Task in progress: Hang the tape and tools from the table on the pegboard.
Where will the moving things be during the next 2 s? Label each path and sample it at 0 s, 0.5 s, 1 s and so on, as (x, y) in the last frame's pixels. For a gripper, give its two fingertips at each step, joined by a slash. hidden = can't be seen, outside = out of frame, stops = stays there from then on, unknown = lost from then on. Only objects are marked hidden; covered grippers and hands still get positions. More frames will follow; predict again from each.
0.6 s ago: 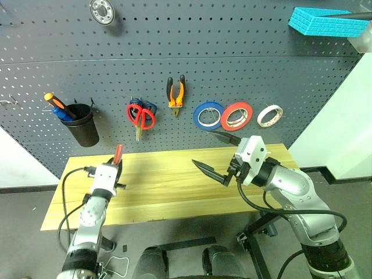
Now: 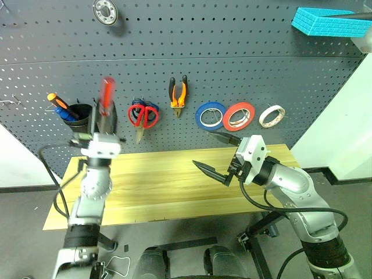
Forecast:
red-handled screwdriver: (106, 103) (65, 68) (71, 77) (73, 95) (75, 112)
left gripper: (99, 101)/(113, 102) (56, 63)/(71, 64) (65, 74)/(78, 75) (99, 87)/(118, 97) (133, 101)/(159, 119)

